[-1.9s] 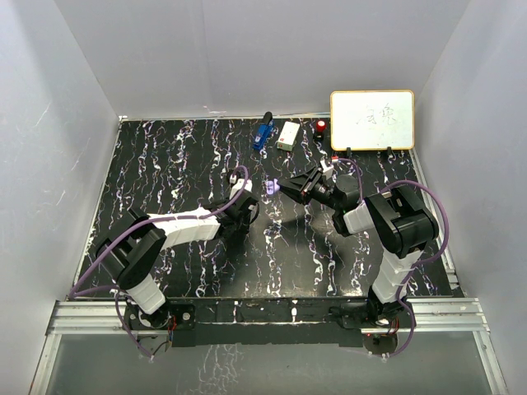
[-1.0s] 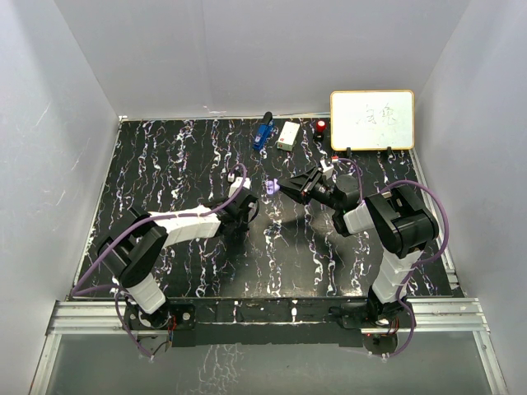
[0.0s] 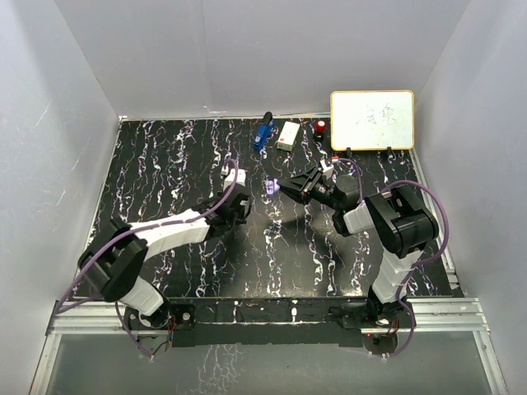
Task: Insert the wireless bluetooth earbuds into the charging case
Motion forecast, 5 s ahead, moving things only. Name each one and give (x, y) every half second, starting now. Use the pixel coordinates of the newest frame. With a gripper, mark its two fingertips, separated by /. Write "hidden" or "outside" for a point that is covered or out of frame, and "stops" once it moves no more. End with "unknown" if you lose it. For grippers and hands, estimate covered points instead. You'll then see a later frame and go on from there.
purple charging case: (273, 187) (273, 188) (272, 189) (272, 188) (273, 186) (273, 183) (274, 178) (274, 177) (275, 175) stops
small purple earbud: hidden hidden hidden hidden (266, 179) (268, 172) (270, 166) (272, 166) stops
robot's left gripper: (235, 211)/(238, 211) (242, 190)/(245, 190) (248, 176)/(251, 177) (261, 177)/(263, 178) (265, 177)/(267, 179) (267, 170)/(269, 172) (270, 163)/(272, 165) (272, 164)/(274, 166) stops
robot's right gripper: (278, 182)/(278, 185) (278, 183)/(278, 186) (277, 186)/(278, 189) (277, 184)/(277, 187) (278, 182)/(278, 185) (278, 177)/(278, 181) (279, 174)/(278, 178) (279, 173)/(278, 176) (280, 171)/(279, 175) (285, 173)/(283, 177) (285, 173)/(283, 177)

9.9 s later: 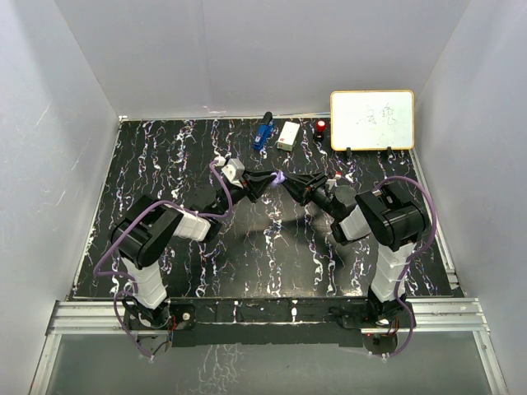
robot's left gripper: (274, 172)/(276, 175) (273, 171)/(275, 173) (272, 172)/(275, 174) (272, 175)/(274, 177) (270, 174)/(275, 179) (254, 161)/(267, 170) (245, 182)/(266, 194) (253, 179)/(277, 194) (255, 173)/(280, 187) (254, 168)/(280, 181) (250, 167)/(277, 179)

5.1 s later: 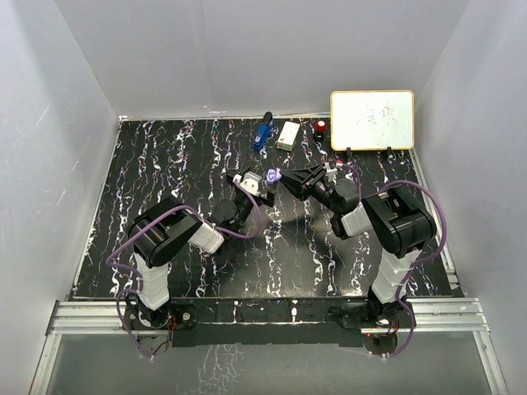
purple charging case: (273, 175) (273, 174) (273, 174) (273, 174) (275, 172) (275, 173) (272, 178) (270, 179) (267, 182) (256, 182) (256, 182)
robot's left gripper: (250, 167)/(276, 179) (247, 164)/(273, 176) (246, 164)/(273, 175) (246, 164)/(273, 175) (243, 159)/(270, 171) (231, 165)/(259, 174) (203, 168)/(234, 170) (206, 186)/(235, 187) (210, 194)/(237, 190) (208, 198)/(235, 192) (206, 190)/(233, 182)
robot's right gripper: (280, 172)/(279, 175) (280, 172)/(279, 175) (280, 172)/(280, 175) (280, 172)/(280, 175) (281, 173)/(280, 176) (282, 176)/(281, 179) (279, 178)/(279, 181) (277, 180)/(278, 182) (275, 182)/(275, 183) (274, 182)/(274, 183) (282, 158)/(293, 171)

